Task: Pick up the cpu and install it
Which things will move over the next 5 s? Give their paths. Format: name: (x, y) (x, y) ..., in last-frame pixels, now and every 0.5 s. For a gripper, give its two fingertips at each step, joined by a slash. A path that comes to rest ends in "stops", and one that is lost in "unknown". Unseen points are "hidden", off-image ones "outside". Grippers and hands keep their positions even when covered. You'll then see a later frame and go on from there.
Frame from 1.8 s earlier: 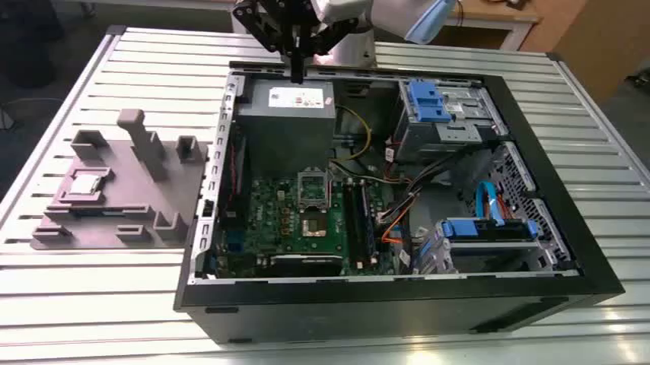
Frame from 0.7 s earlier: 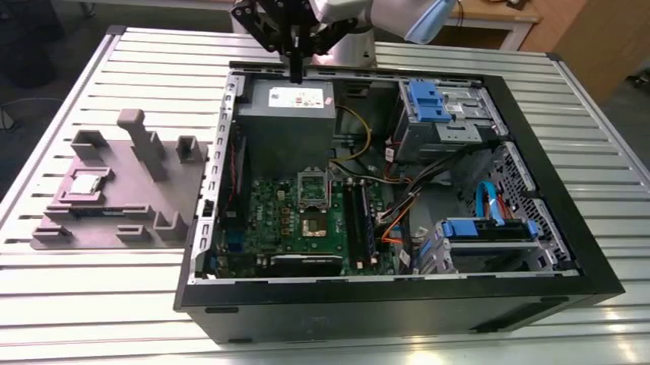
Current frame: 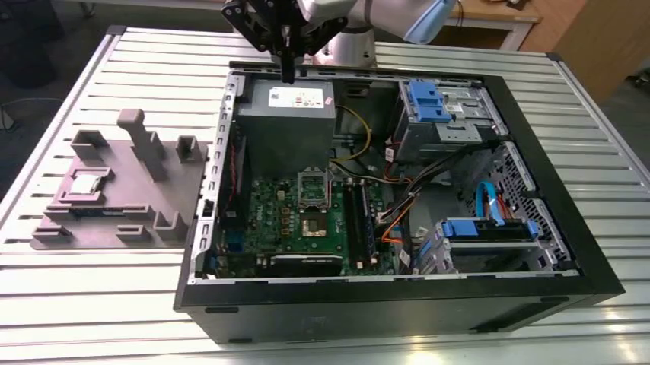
gripper: (292, 78)/(291, 78) (290, 78)/(289, 78) (289, 78)/(289, 78) (288, 78)/(288, 78) (286, 78)/(286, 78) (285, 78)/(284, 78) (283, 78)/(283, 78) (282, 78)/(282, 78) (280, 78)/(280, 78) stops

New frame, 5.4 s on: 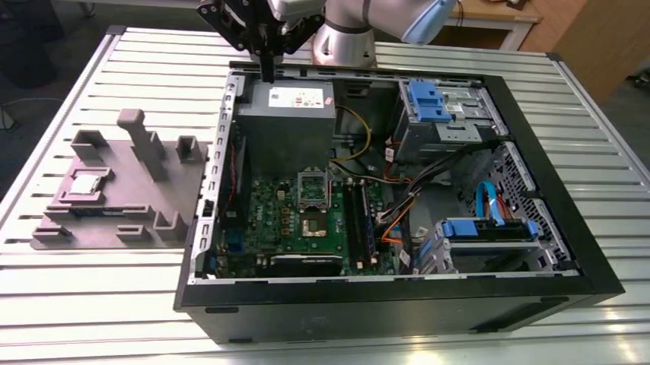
gripper: (273, 78)/(273, 78) (270, 78)/(270, 78) (267, 77)/(267, 77) (264, 77)/(263, 77) (260, 77)/(260, 77) (257, 77)/(257, 77) (253, 77)/(253, 77) (251, 77)/(250, 77) (248, 77)/(248, 77) stops

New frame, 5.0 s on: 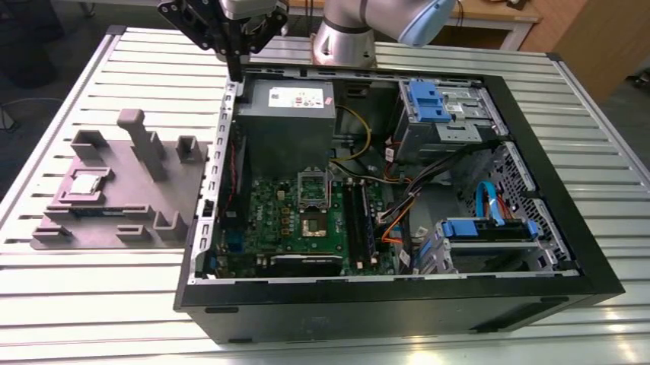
gripper: (243, 77)/(243, 77) (240, 77)/(240, 77) (238, 77)/(238, 77) (235, 77)/(235, 77) (232, 77)/(232, 77) (230, 77)/(229, 77) (227, 77)/(227, 77) (223, 77)/(223, 77) (220, 77)/(220, 77) (217, 77)/(217, 77) (214, 76)/(214, 76)

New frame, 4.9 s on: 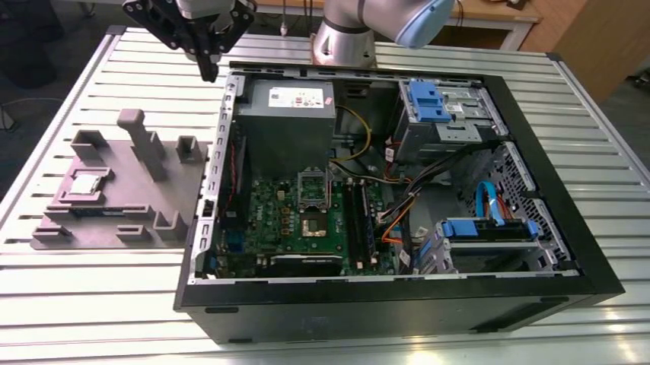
gripper: (215, 76)/(215, 76) (212, 76)/(212, 76) (209, 76)/(209, 76) (207, 76)/(207, 76) (205, 76)/(205, 76) (203, 76)/(203, 76) (201, 76)/(201, 76) (199, 76)/(199, 76) stops

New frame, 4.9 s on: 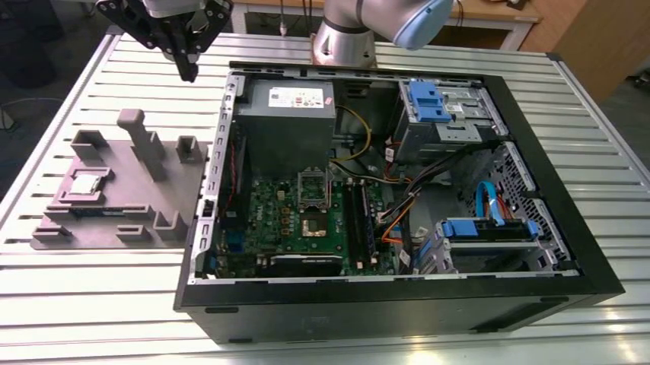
gripper: (195, 76)/(195, 76) (194, 76)/(194, 76) (193, 76)/(192, 76) (191, 76)/(191, 76) (189, 76)/(189, 76) (188, 76)/(187, 76) (185, 76)/(185, 76) (182, 76)/(182, 76) (180, 76)/(180, 76) stops

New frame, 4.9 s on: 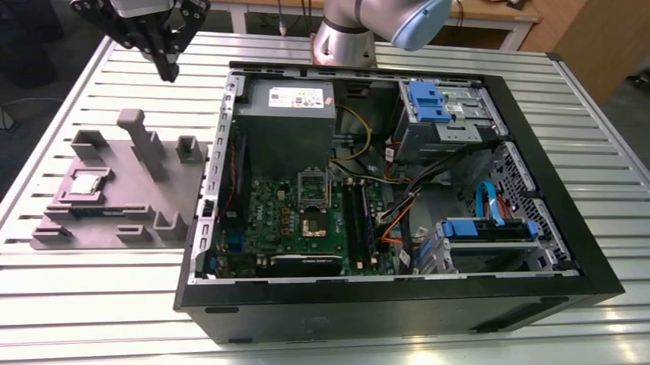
gripper: (176, 76)/(176, 76) (173, 76)/(173, 76) (171, 76)/(170, 76) (168, 76)/(167, 76) (165, 76)/(165, 76) (163, 76)/(162, 76) (160, 76)/(160, 76) (157, 76)/(157, 76) (155, 76)/(155, 76) stops

